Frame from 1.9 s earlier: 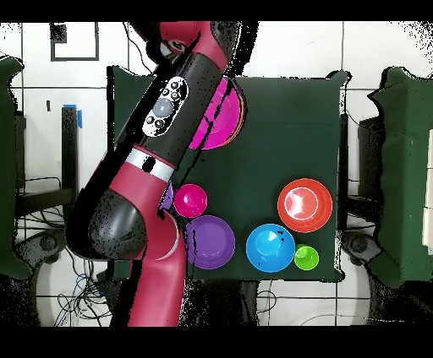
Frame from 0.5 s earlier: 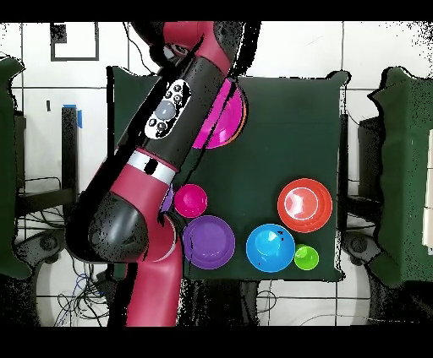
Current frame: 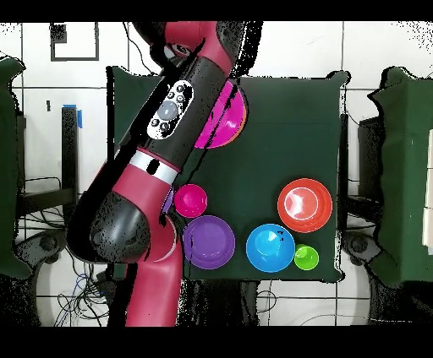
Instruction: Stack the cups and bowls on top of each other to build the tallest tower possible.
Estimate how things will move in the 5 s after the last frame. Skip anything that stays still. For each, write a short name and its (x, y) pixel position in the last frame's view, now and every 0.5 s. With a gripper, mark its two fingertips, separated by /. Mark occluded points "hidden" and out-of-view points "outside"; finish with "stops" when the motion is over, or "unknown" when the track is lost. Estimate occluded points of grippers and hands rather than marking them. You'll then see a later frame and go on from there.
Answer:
gripper: (214, 74)/(218, 86) (209, 75)/(213, 87) (199, 75)/(203, 88) (196, 77)/(201, 89) (203, 78)/(207, 90) (213, 82)/(217, 94) (215, 83)/(219, 95) (216, 83)/(219, 95) (220, 74)/(223, 87) (225, 66)/(227, 80) (223, 65)/(225, 79)

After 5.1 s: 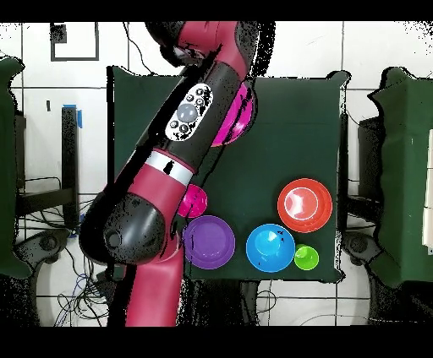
gripper: (221, 67)/(223, 80) (206, 72)/(208, 86) (193, 70)/(195, 84) (186, 68)/(188, 85) (166, 77)/(169, 95) (146, 86)/(150, 103) (145, 89)/(150, 105) (160, 103)/(165, 117) (169, 113)/(174, 126) (168, 126)/(172, 138) (156, 138)/(161, 151)

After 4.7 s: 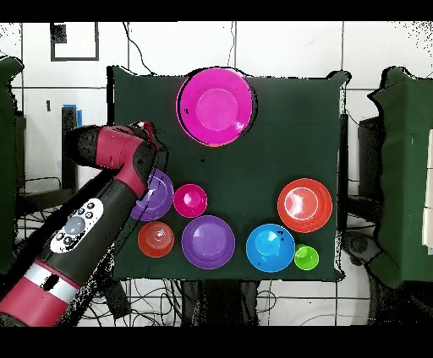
gripper: (163, 132)/(168, 144) (153, 140)/(158, 153) (148, 143)/(151, 156) (147, 151)/(149, 163) (151, 150)/(153, 163) (152, 150)/(153, 163) (151, 150)/(153, 163) (142, 154)/(144, 166) (134, 158)/(137, 171) (140, 164)/(142, 177) (143, 167)/(145, 180)

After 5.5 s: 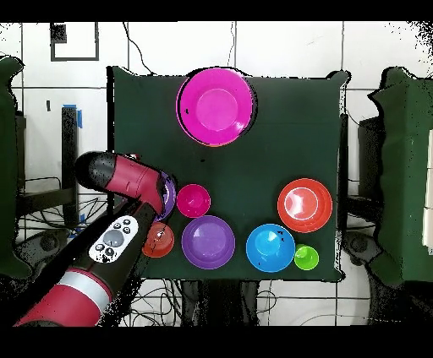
purple bowl: (149, 196) (150, 197) (150, 201) (150, 200) (145, 194) (142, 188) (152, 171) (185, 136) hidden hidden hidden
gripper: (144, 167)/(146, 179) (148, 168)/(151, 180) (151, 173)/(152, 178) (149, 174)/(150, 175) (144, 169)/(144, 169) (141, 164)/(141, 164) (150, 142)/(150, 142) (183, 104)/(183, 104) (211, 78)/(211, 78) (219, 58)/(219, 58) (219, 47)/(219, 47)

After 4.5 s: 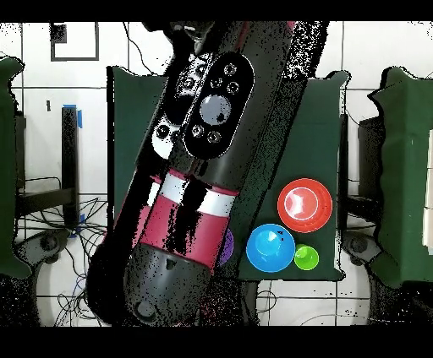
purple bowl: hidden hidden (206, 82) (212, 84) (221, 88) (218, 90) (218, 92) stops
gripper: (219, 58)/(219, 58) (219, 47)/(219, 47) (211, 42)/(211, 42) (214, 41)/(214, 41) (225, 45)/(225, 45) (223, 46)/(223, 46) (223, 52)/(223, 52) (223, 55)/(223, 55) stops

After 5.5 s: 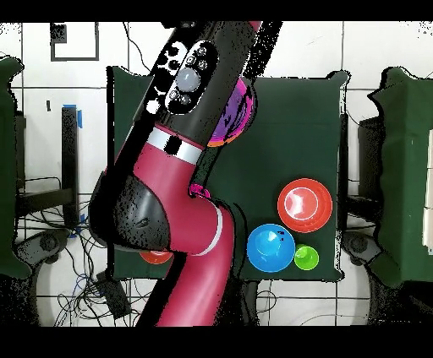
gripper: (224, 46)/(224, 61) (224, 46)/(224, 61) (225, 44)/(224, 59) (231, 39)/(230, 55) (226, 47)/(225, 66) (220, 52)/(223, 71) (250, 63)/(255, 81) (273, 81)/(277, 98) (281, 98)/(285, 114) (285, 116)/(289, 131) (281, 129)/(286, 144)

